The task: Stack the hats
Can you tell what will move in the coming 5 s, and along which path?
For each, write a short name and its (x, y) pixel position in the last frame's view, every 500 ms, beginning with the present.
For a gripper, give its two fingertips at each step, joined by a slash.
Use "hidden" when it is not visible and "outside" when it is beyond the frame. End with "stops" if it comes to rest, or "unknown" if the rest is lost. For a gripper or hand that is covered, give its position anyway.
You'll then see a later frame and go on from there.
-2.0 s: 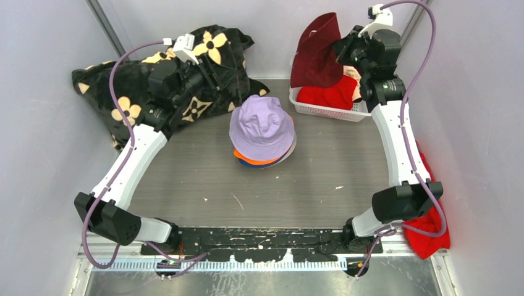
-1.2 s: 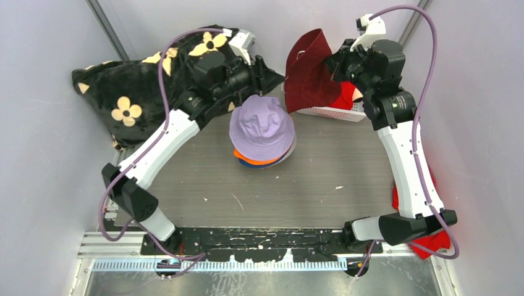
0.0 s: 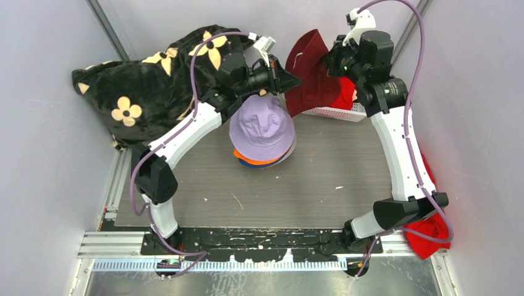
maroon bucket hat: (311, 76) (312, 81) (313, 85) (313, 90) (313, 95) (298, 99) (278, 105) (262, 113) (259, 116) (259, 120) (259, 122)
robot's left gripper: (303, 81)/(303, 81) (301, 78)/(301, 78) (295, 89)/(295, 89) (301, 92)/(301, 92) (299, 97)/(299, 97) (279, 99)/(279, 99) (256, 101)/(256, 101) (241, 111)/(241, 111) (234, 120)/(235, 120) (236, 124)/(236, 124) (231, 126)/(232, 123)
robot's right gripper: (325, 58)/(325, 58) (326, 52)/(327, 52) (321, 67)/(322, 67) (328, 69)/(328, 69) (325, 74)/(325, 74) (307, 80)/(307, 80) (298, 69)/(306, 66) (296, 68)/(305, 65) (293, 87)/(302, 85) (288, 104)/(297, 102) (284, 107)/(293, 106)

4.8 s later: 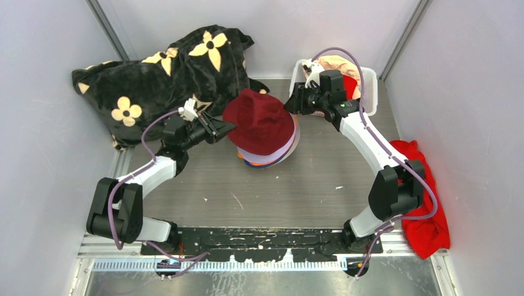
robot's left gripper: (234, 126)/(235, 125) (228, 130)/(230, 124) (231, 120)/(231, 120) (233, 132)/(233, 132) (236, 141)/(236, 141) (237, 140)/(237, 140) (237, 133)/(237, 133) (235, 137)/(235, 137) (227, 139)/(230, 136) (200, 121)/(211, 115) (202, 104)/(214, 97)
robot's right gripper: (285, 107)/(293, 106) (283, 113)/(292, 112) (284, 116)/(293, 115) (283, 118)/(291, 117) (283, 120)/(291, 119) (282, 121)/(290, 119) (285, 134)/(293, 133) (294, 123)/(303, 121) (300, 96)/(317, 96) (324, 91)/(341, 95) (322, 100)/(337, 103)

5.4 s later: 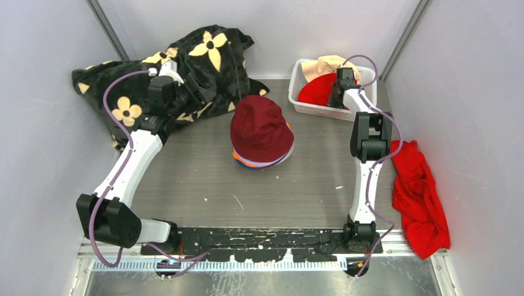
bright red bucket hat: (325, 92) (329, 77) (332, 63) (307, 61) (284, 91) (264, 113) (258, 121) stops
robot's left gripper: (203, 99)/(214, 93) (205, 98)/(216, 91) (209, 88)/(220, 83) (204, 87)/(215, 83) (191, 95)/(203, 92) (191, 104)/(203, 100) (193, 109)/(205, 106) (201, 112)/(213, 109) (214, 117)/(224, 113) (224, 117)/(230, 114) (227, 118)/(227, 118)
robot's right gripper: (332, 106)/(332, 106) (350, 57)/(350, 57) (348, 47)/(348, 47) (324, 39)/(324, 39) (303, 67)/(303, 67) (274, 90)/(274, 90) (257, 92)/(257, 92) (239, 99)/(251, 92) (276, 78)/(298, 73) (303, 105)/(323, 105) (302, 108)/(320, 108)

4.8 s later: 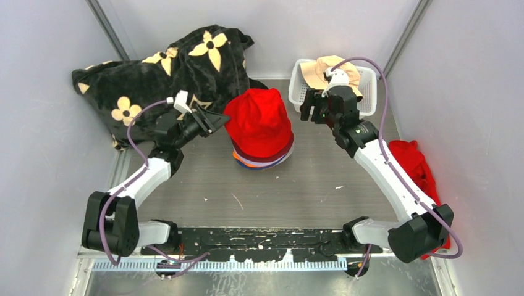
beige bucket hat: (332, 78) (332, 78) (332, 78) (332, 78) (332, 78) (332, 78) (332, 78) (331, 78) (330, 77) (330, 72) (331, 67)
robot's left gripper: (225, 119)/(229, 116) (228, 119)/(228, 119) (228, 120)/(229, 120) (229, 128)/(229, 128) (236, 134)/(236, 133) (224, 131)/(228, 129) (201, 117)/(210, 113) (205, 107)/(214, 104) (208, 113)/(216, 111) stops
robot's right gripper: (302, 107)/(321, 107) (298, 114)/(316, 114) (291, 121)/(308, 121) (284, 127)/(299, 126) (283, 130)/(298, 129) (285, 130)/(303, 130) (312, 77)/(332, 81) (327, 68)/(344, 74) (328, 71)/(342, 77) (334, 73)/(335, 73) (341, 70)/(341, 70)

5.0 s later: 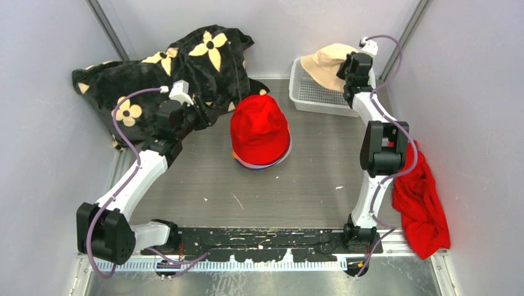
beige bucket hat: (331, 67) (327, 43) (285, 56) (252, 83) (248, 106) (251, 117) (252, 119) (253, 119) stops
robot's left gripper: (210, 113)/(219, 111) (209, 104)/(217, 102) (208, 102)/(217, 100) (197, 101)/(206, 100) (190, 105)/(200, 103) (186, 111)/(197, 108) (197, 108)/(211, 106) (205, 117)/(211, 110) (215, 115)/(218, 110) (220, 118)/(220, 116) (221, 118)/(221, 118)
robot's right gripper: (343, 65)/(343, 65) (348, 36)/(349, 36) (295, 44)/(296, 44) (261, 84)/(261, 84) (268, 100)/(268, 99) (268, 116)/(268, 115) (271, 120)/(289, 115) (290, 121)/(311, 119) (295, 127)/(311, 128) (295, 127)/(309, 128) (291, 127)/(302, 129)

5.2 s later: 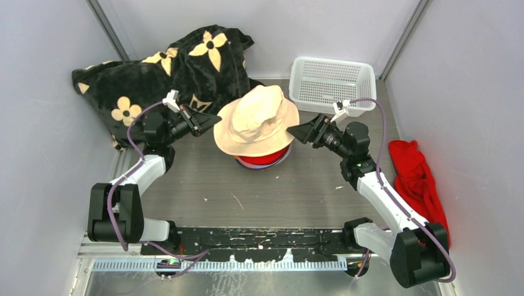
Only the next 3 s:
robot's left gripper: (220, 118)/(220, 118) (221, 114)/(221, 114) (222, 116)/(222, 116) (222, 127)/(222, 127) (224, 127)/(224, 127) (221, 128)/(221, 122) (201, 107)/(209, 96)
robot's right gripper: (289, 128)/(298, 131) (288, 128)/(288, 128) (289, 130)/(289, 130) (290, 136)/(290, 136) (288, 138)/(288, 138) (295, 129)/(304, 134) (323, 109)/(339, 119)

